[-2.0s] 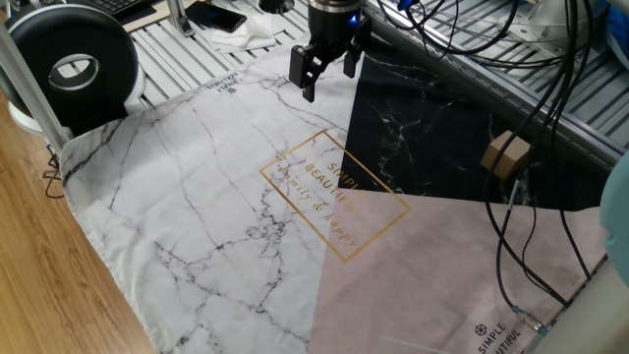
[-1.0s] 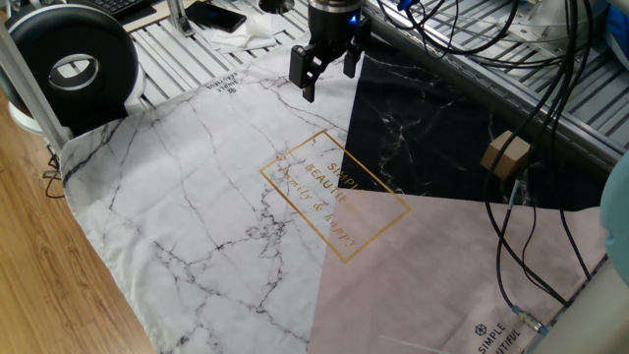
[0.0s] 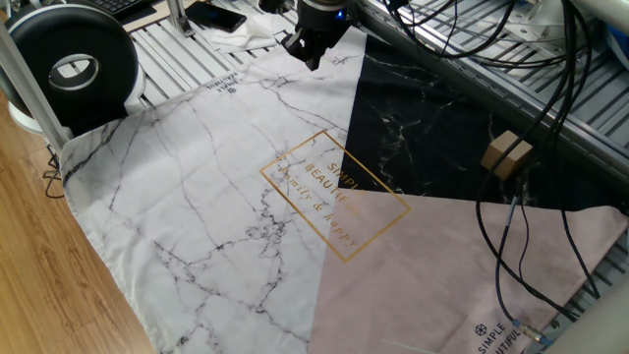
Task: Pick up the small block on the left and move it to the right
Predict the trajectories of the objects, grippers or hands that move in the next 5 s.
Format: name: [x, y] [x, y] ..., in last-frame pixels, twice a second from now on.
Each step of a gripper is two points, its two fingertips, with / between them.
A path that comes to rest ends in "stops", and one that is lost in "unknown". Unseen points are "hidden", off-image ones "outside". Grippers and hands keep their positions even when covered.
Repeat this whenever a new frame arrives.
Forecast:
gripper: [311, 67]/[312, 67] [312, 69]/[312, 69] [312, 70]/[312, 70] [307, 70]/[307, 70] [305, 79]/[306, 79] [332, 73]/[332, 73] [325, 72]/[326, 72] [306, 95]/[307, 95] [316, 101]/[317, 101] [344, 89]/[344, 88] [362, 83]/[362, 82]

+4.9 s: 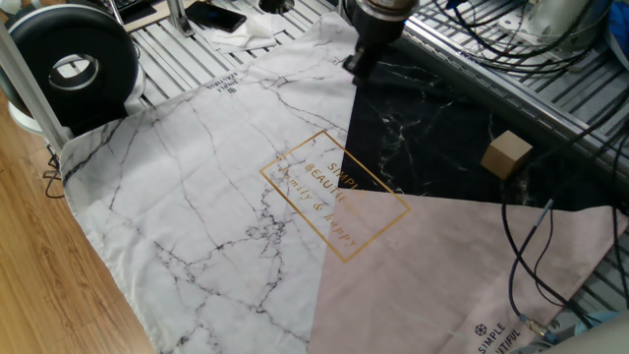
gripper: [358, 85]/[358, 84] [367, 82]/[367, 82] [372, 85]/[372, 85] [381, 84]/[381, 84] [376, 85]/[376, 85] [382, 86]/[382, 85] [407, 82]/[408, 81] [419, 83]/[419, 82] [412, 74]/[413, 74] [411, 74]/[411, 74] [420, 78]/[421, 76]

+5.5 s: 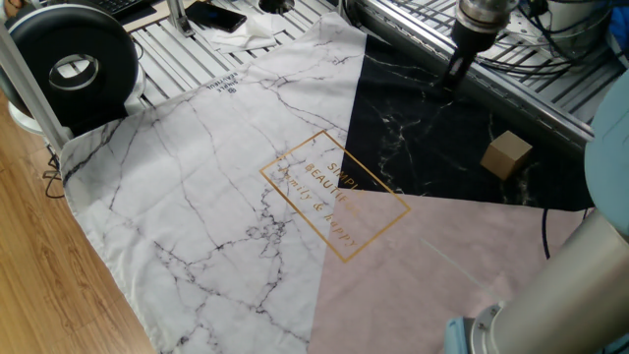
gripper: [441, 98]/[458, 75] [449, 102]/[466, 77] [453, 104]/[473, 79] [449, 104]/[471, 81] [470, 123]/[491, 100] [478, 130]/[499, 105] [485, 132]/[504, 107] [492, 140]/[511, 115] [499, 152]/[517, 127] [497, 160]/[516, 135] [493, 162]/[512, 138]

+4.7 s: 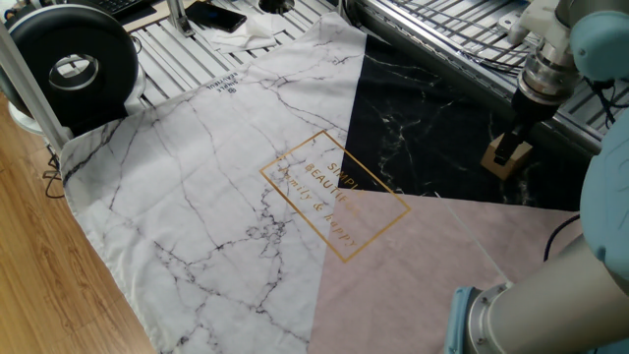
small wooden block: [506, 154] [506, 154] [506, 154] [506, 155] [505, 155] [497, 154] [476, 150] [455, 147] [455, 144] [454, 141] [449, 134]
gripper: [496, 161]/[515, 136] [491, 162]/[511, 139] [489, 163]/[509, 142] [491, 164]/[508, 147] [491, 165]/[509, 149] [494, 160]/[513, 144] [472, 154]/[493, 139] [441, 153]/[464, 139] [431, 153]/[456, 139] [439, 150]/[460, 132] [435, 142]/[454, 122]

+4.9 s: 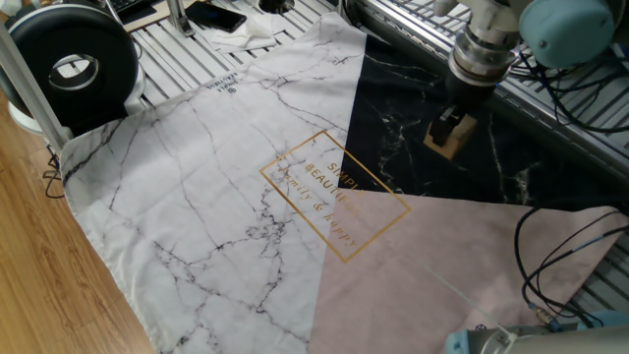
small wooden block: [450, 135] [445, 131] [401, 126] [296, 158] [266, 240] [261, 270] [262, 293] [260, 293] stops
gripper: [436, 144]/[455, 124] [431, 140]/[450, 120] [400, 136]/[419, 115] [293, 163]/[317, 141] [246, 249]/[274, 223] [242, 289]/[275, 266] [246, 300]/[278, 278] [244, 302]/[276, 279] [240, 297]/[271, 274] [246, 296]/[277, 273] [242, 298]/[280, 270]

